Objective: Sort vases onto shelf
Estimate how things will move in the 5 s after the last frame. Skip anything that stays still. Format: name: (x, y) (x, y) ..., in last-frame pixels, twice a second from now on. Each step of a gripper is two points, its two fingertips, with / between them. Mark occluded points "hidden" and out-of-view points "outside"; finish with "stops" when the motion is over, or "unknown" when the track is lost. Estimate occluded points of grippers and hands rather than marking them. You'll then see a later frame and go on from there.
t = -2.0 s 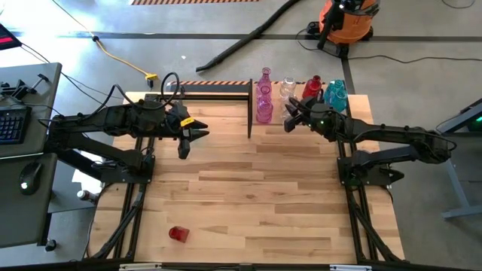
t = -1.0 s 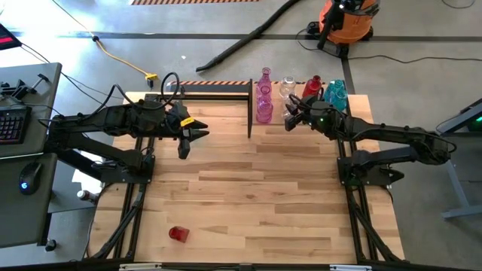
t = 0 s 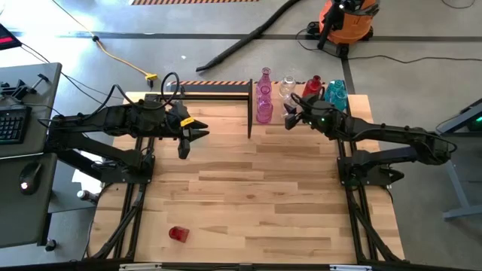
robot's left gripper: (208, 126)/(209, 132) (208, 126)/(209, 132) (208, 126)/(209, 132) (208, 126)/(209, 132) (208, 126)/(209, 132) (210, 125)/(211, 130) (211, 125)/(212, 130) (199, 164)/(199, 167) (186, 185)/(187, 188) (181, 210)/(184, 213) (177, 222)/(181, 225)
robot's right gripper: (284, 104)/(293, 99) (285, 98)/(293, 92) (285, 89)/(294, 82) (281, 91)/(288, 83) (278, 101)/(284, 92) (276, 112)/(280, 104) (277, 116)/(282, 108) (277, 116)/(282, 108) (277, 118)/(282, 108) (276, 120)/(282, 109) (276, 124)/(281, 113)

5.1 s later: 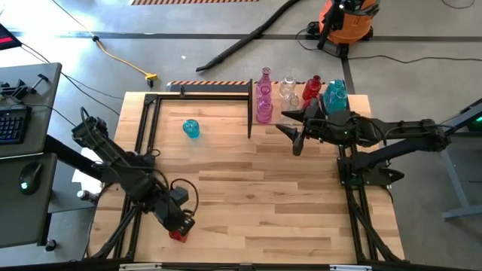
red ribbed glass vase: (178, 234) (178, 234) (178, 234) (178, 234) hidden hidden hidden (199, 215) (209, 201) (227, 176) (241, 164)
robot's left gripper: (176, 223)/(180, 226) (169, 227)/(173, 230) (170, 228)/(174, 231) (169, 228)/(173, 231) (169, 230)/(174, 233) (170, 231)/(174, 234) (172, 231)/(173, 232) (182, 221)/(182, 221) (199, 192)/(199, 192) (218, 171)/(218, 171) (231, 159)/(231, 160)
robot's right gripper: (276, 124)/(281, 114) (276, 128)/(281, 117) (276, 130)/(280, 118) (276, 130)/(280, 119) (276, 130)/(280, 119) (276, 130)/(280, 119) (276, 130)/(280, 119) (277, 129)/(281, 118) (276, 139)/(278, 127) (270, 138)/(272, 127) (256, 136)/(259, 125)

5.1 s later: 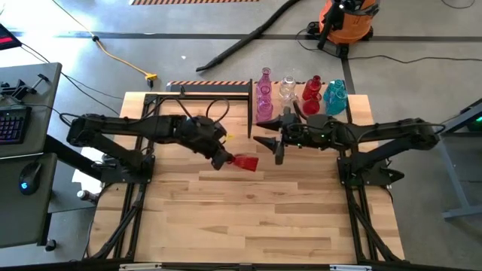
red ribbed glass vase: (244, 162) (247, 160) (240, 160) (238, 160) (237, 160) (236, 160) (237, 161) (237, 161) (236, 160) (235, 160) (231, 159)
robot's left gripper: (233, 158)/(233, 158) (235, 155)/(236, 155) (230, 154)/(230, 155) (224, 158)/(224, 158) (222, 159)/(222, 159) (224, 156)/(224, 157) (227, 157)/(227, 158) (228, 157)/(228, 157) (228, 155)/(228, 156) (227, 157)/(228, 159) (223, 152)/(225, 154)
robot's right gripper: (254, 136)/(257, 125) (246, 142)/(248, 132) (240, 148)/(243, 139) (229, 157)/(232, 147) (224, 162)/(226, 151) (222, 165)/(223, 154) (223, 165)/(224, 155) (224, 163)/(225, 155) stops

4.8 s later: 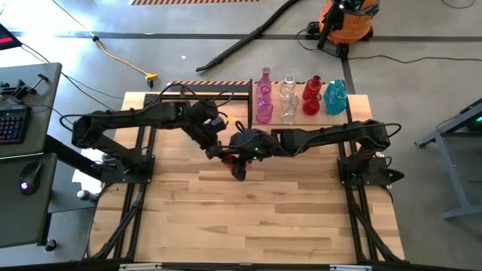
red ribbed glass vase: (233, 160) (229, 159) (229, 157) (231, 158) (233, 160) (241, 155) (256, 139) (280, 122) (301, 114) (308, 115) (311, 120)
robot's left gripper: (225, 155)/(226, 157) (222, 151)/(223, 153) (224, 146)/(225, 148) (224, 146)/(225, 148) (227, 144)/(227, 146) (229, 136)/(229, 137) (223, 127)/(222, 128) (219, 123)/(219, 125) (220, 119)/(220, 121) (221, 113)/(222, 114) (221, 113)/(222, 114)
robot's right gripper: (223, 161)/(225, 155) (222, 158)/(223, 152) (223, 153)/(225, 148) (223, 154)/(225, 148) (230, 156)/(232, 151) (233, 155)/(235, 150) (249, 134)/(251, 129) (275, 114)/(279, 109) (301, 105)/(305, 101) (308, 106)/(313, 103) (310, 115)/(314, 112)

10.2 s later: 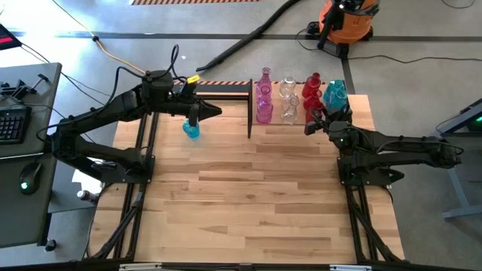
robot's right gripper: (313, 108)/(318, 106) (312, 108)/(320, 105) (311, 107)/(321, 104) (315, 105)/(325, 102) (317, 102)/(327, 98) (328, 92)/(339, 89) (331, 105)/(335, 104) (330, 112)/(331, 112) (327, 115)/(327, 115) stops

